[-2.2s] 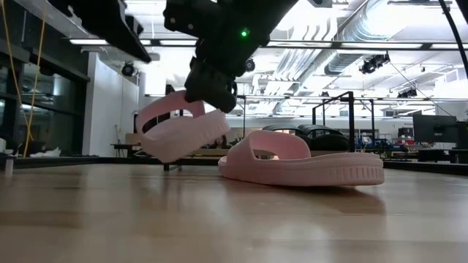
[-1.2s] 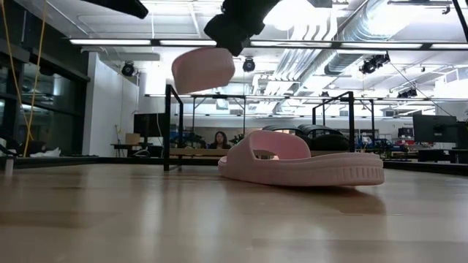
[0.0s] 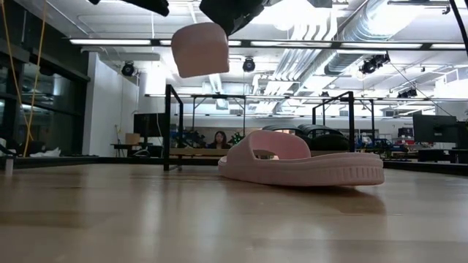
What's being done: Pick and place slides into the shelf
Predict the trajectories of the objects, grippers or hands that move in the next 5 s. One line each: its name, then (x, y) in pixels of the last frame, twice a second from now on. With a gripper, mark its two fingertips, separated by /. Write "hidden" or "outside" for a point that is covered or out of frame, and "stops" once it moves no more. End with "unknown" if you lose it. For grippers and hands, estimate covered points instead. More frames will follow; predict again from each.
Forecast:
pink slide sandal: (200, 50) (192, 42) (185, 34) (184, 33) (185, 33) (186, 34) (186, 34) (186, 34) (186, 34) (189, 35) (188, 37)
robot's left gripper: (166, 5)/(167, 11) (167, 2)/(167, 8) (172, 1)/(172, 7) (190, 21)/(191, 28) (194, 15)/(196, 22) (195, 19)/(195, 22) (195, 20)/(195, 20) (194, 20)/(194, 20) (191, 19)/(193, 26) (194, 30)/(195, 37) (194, 31)/(194, 32)
robot's right gripper: (220, 39)/(220, 39) (215, 37)/(215, 37) (205, 26)/(205, 26) (205, 26)/(205, 26) (205, 27)/(205, 27) (205, 26)/(205, 26) (205, 25)/(205, 25) (205, 25)/(205, 25) (205, 25)/(205, 25) stops

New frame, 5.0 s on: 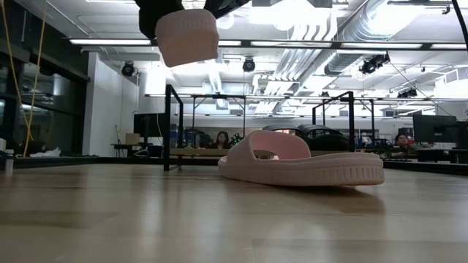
pink slide sandal: (188, 37) (188, 39) (186, 41) (185, 58) (189, 51) (194, 28) (203, 35) (218, 56) (226, 74) (230, 88) (233, 102)
robot's left gripper: (194, 31)/(194, 32) (193, 31)/(193, 32) (192, 33)/(192, 33) (192, 53)/(192, 53) (198, 57)/(198, 57) (204, 29)/(204, 29) (208, 44)/(208, 44) (222, 60)/(222, 60) (228, 76)/(228, 76) (237, 94)/(237, 94) (231, 102)/(231, 102)
robot's right gripper: (204, 22)/(204, 22) (204, 23)/(205, 22) (207, 22)/(213, 18) outside outside outside outside outside outside outside outside

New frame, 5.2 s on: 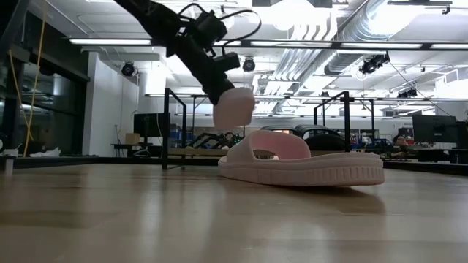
pink slide sandal: (234, 108) (236, 123) (238, 121) (233, 123) (235, 131) (238, 134) stops
robot's left gripper: (233, 105)/(233, 105) (238, 116)/(238, 116) (241, 115)/(241, 115) (234, 116)/(234, 116) (235, 123)/(235, 123) (239, 126)/(239, 126) (240, 129)/(240, 129) (244, 126)/(244, 127) (243, 127)/(245, 129) (248, 115)/(253, 122) (247, 118)/(252, 126)

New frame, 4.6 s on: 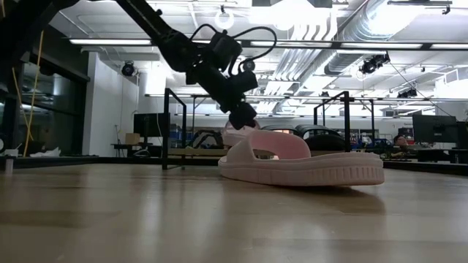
robot's left gripper: (248, 115)/(253, 122) (247, 119)/(251, 127) (248, 119)/(251, 129) (247, 117)/(249, 127) (239, 79)/(240, 87) (226, 57)/(226, 60) outside outside outside stops
robot's right gripper: outside outside outside outside outside outside (294, 5)/(294, 4) (285, 16)/(285, 14) (290, 63)/(290, 59) (293, 98)/(293, 91) (287, 126)/(287, 117)

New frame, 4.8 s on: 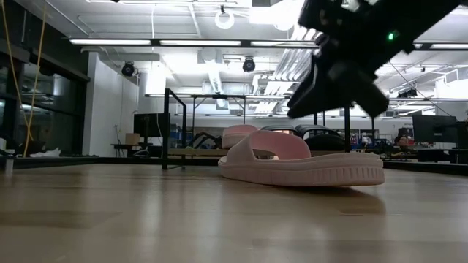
pink slide sandal: (298, 161) (298, 161) (299, 160) (299, 159) (299, 158) (289, 144) (264, 110) (247, 94) (244, 96) (239, 96) (231, 81)
robot's right gripper: (289, 115)/(288, 107) (285, 134)/(284, 125) (283, 135)/(283, 127) (279, 151)/(279, 142) (276, 148)/(276, 144) (273, 141)/(273, 141) (249, 103)/(249, 103) (242, 85)/(242, 85) (245, 90)/(245, 90) (237, 87)/(237, 87) (237, 84)/(237, 84)

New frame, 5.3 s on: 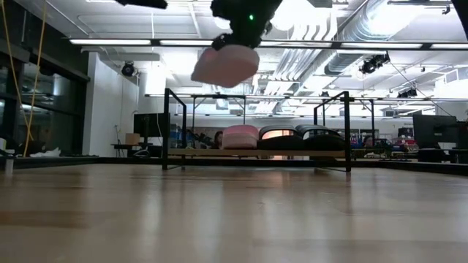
pink slide sandal: (225, 66) (222, 62) (219, 61) (216, 59) (213, 56) (212, 54) (211, 55) (212, 56) (213, 57) (209, 49) (205, 40)
robot's left gripper: (166, 5)/outside (183, 14)/(183, 22) (205, 17)/(205, 28) (212, 17)/(213, 32) (217, 20)/(219, 34) (218, 20)/(221, 33) (218, 21)/(221, 33) (218, 25)/(219, 37) (218, 30)/(216, 45) (219, 34)/(215, 51) (220, 28)/(220, 44)
robot's right gripper: (229, 65)/(229, 65) (227, 64)/(227, 64) (224, 66)/(224, 66) (220, 65)/(220, 65) (216, 61)/(216, 61) (215, 62)/(215, 62) (215, 63)/(215, 63) (217, 65)/(217, 65) (214, 66)/(214, 66) (199, 53)/(199, 53) (199, 45)/(199, 45)

